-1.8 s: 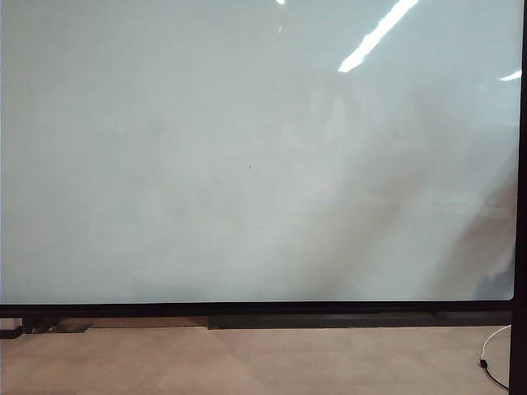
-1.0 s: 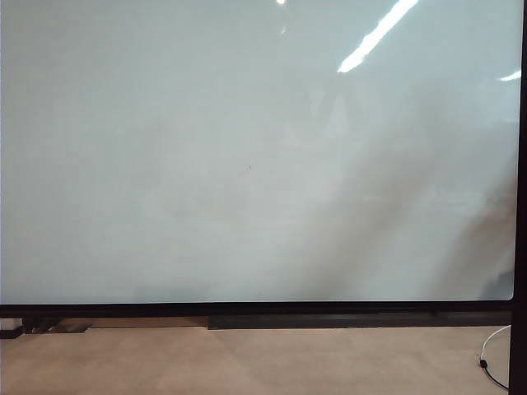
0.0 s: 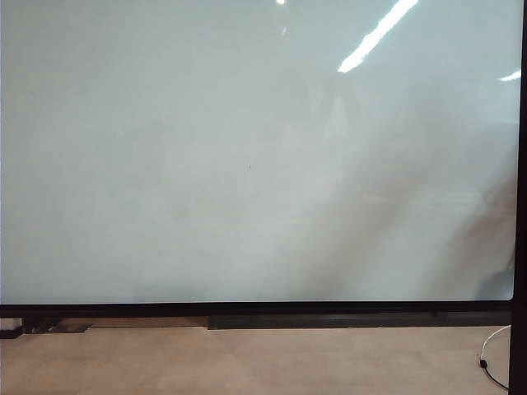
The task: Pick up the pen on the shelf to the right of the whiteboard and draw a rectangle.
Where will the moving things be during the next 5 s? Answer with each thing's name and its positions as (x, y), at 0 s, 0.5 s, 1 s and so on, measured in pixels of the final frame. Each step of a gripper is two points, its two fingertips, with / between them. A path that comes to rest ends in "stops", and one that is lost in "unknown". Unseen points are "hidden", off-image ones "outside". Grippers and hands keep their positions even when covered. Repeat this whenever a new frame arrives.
white marker pen: hidden hidden hidden hidden hidden hidden hidden (444, 66) (352, 115) (281, 157) (263, 165)
robot's right gripper: outside outside outside outside outside outside outside (495, 48)/(501, 46) (344, 109)/(348, 106) (279, 163)/(281, 160) (268, 147)/(270, 144)

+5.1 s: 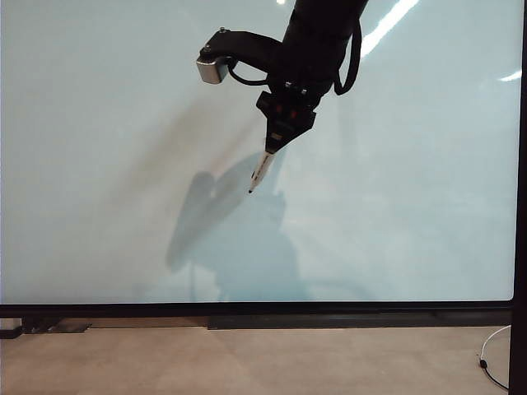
white marker pen: (264, 163) (266, 163) (268, 164) (271, 148) (274, 124) (277, 105) (274, 88) (314, 48) (315, 80) (296, 117) (290, 113)
robot's right gripper: (270, 148)/(271, 144) (277, 153)/(278, 150) (276, 152)/(278, 148) (278, 135)/(279, 131) (283, 113)/(284, 110) (287, 87)/(289, 84) (278, 66)/(280, 63) outside (339, 75)/(343, 75) (313, 110)/(318, 111) (312, 106)/(316, 106)

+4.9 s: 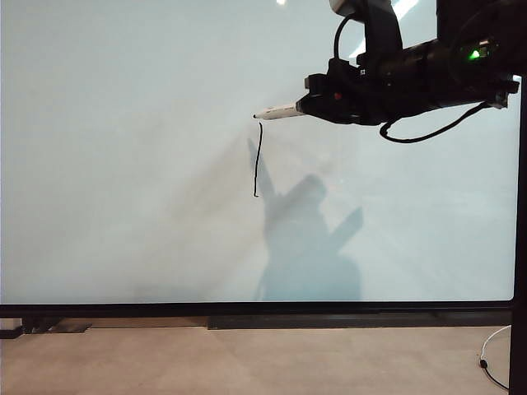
white marker pen: (286, 111) (299, 119) (297, 119) (291, 117) (293, 118) (319, 115) (374, 112) (356, 117) (315, 154) (291, 179) (283, 188)
robot's right gripper: (305, 106)/(309, 107) (322, 111)/(325, 111) (312, 116)/(315, 117) (310, 115)/(314, 116) (316, 116)/(319, 117) (339, 113)/(342, 113) (395, 108)/(398, 108) (398, 108)/(401, 108) (333, 153)/(336, 153) (301, 180)/(305, 180) (299, 187)/(302, 187)

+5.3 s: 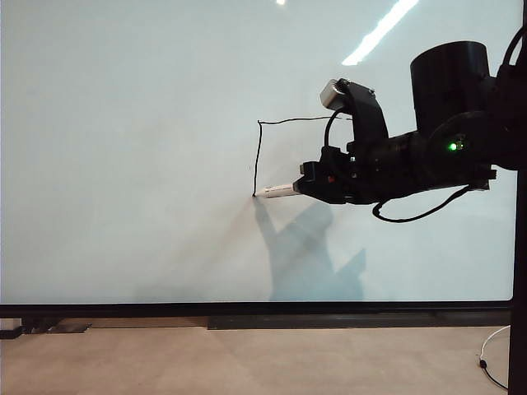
white marker pen: (284, 190) (292, 188) (319, 189) (358, 190) (381, 178) (392, 162) (381, 168) (368, 166) (360, 165) (358, 165) (361, 144)
robot's right gripper: (302, 189)/(306, 189) (307, 185)/(310, 185) (336, 185)/(339, 186) (382, 188)/(386, 188) (383, 161)/(387, 161) (403, 141)/(406, 138) (392, 158)/(393, 154) (373, 161)/(374, 157) (370, 155)/(371, 151) (368, 157)/(369, 153) (372, 134)/(373, 130)

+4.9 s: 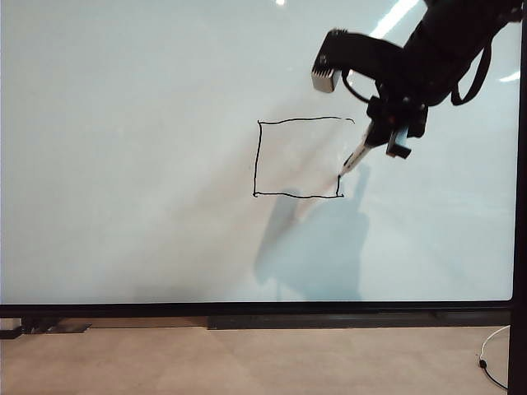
white marker pen: (360, 152) (362, 126) (360, 109) (363, 88) (403, 11) hidden hidden hidden hidden hidden hidden
robot's right gripper: (371, 142)/(372, 138) (375, 112)/(376, 108) (373, 93)/(374, 89) (377, 73)/(379, 69) outside outside outside outside outside outside outside

